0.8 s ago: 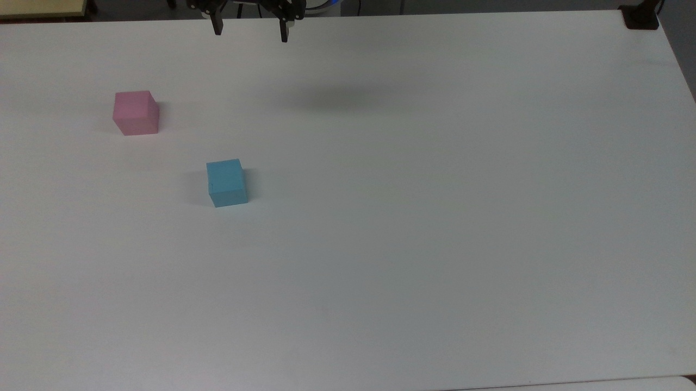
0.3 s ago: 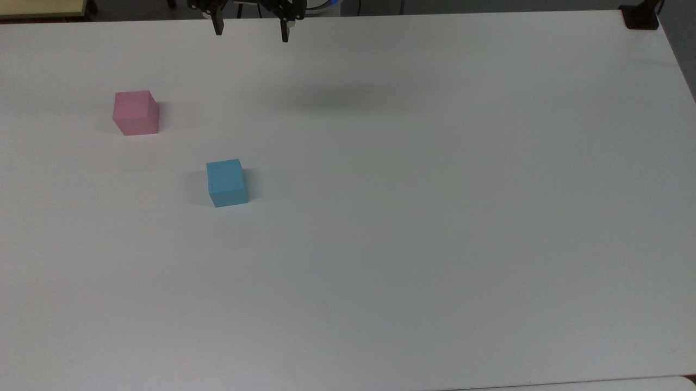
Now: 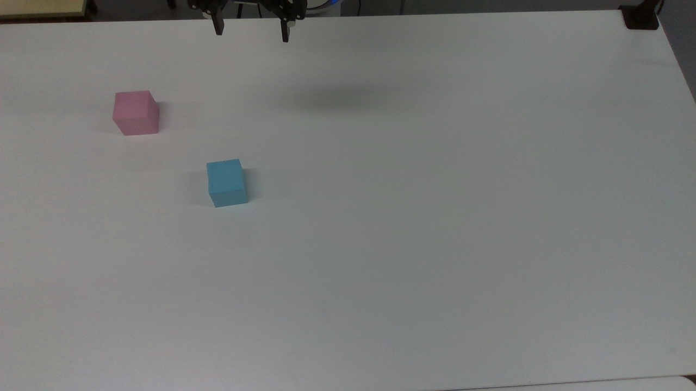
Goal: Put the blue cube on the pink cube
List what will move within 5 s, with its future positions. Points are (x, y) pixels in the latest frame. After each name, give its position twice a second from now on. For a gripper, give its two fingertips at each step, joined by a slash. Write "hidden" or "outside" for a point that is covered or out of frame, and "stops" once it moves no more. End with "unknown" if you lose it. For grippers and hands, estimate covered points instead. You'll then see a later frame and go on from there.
blue cube: (227, 182) (227, 182) (227, 182) (227, 182) (227, 182) (227, 182) (225, 182) (196, 149) (140, 98) (110, 88) (116, 89)
gripper: (217, 18)/(275, 20) (217, 18)/(275, 20) (210, 25)/(268, 23) (185, 84)/(241, 77) (190, 145)/(240, 138) (197, 162)/(245, 156) (206, 171)/(248, 166) (187, 137)/(217, 135) (120, 85)/(152, 87) (94, 86)/(124, 86) (101, 86)/(130, 85)

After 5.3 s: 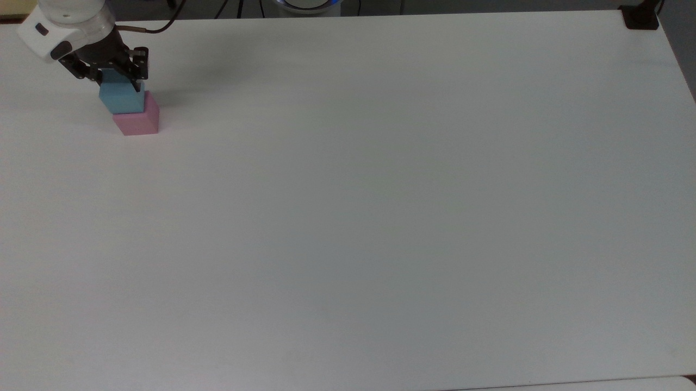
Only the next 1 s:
gripper: (106, 89)/(135, 87) (95, 86)/(143, 84) (85, 46)/(136, 42)

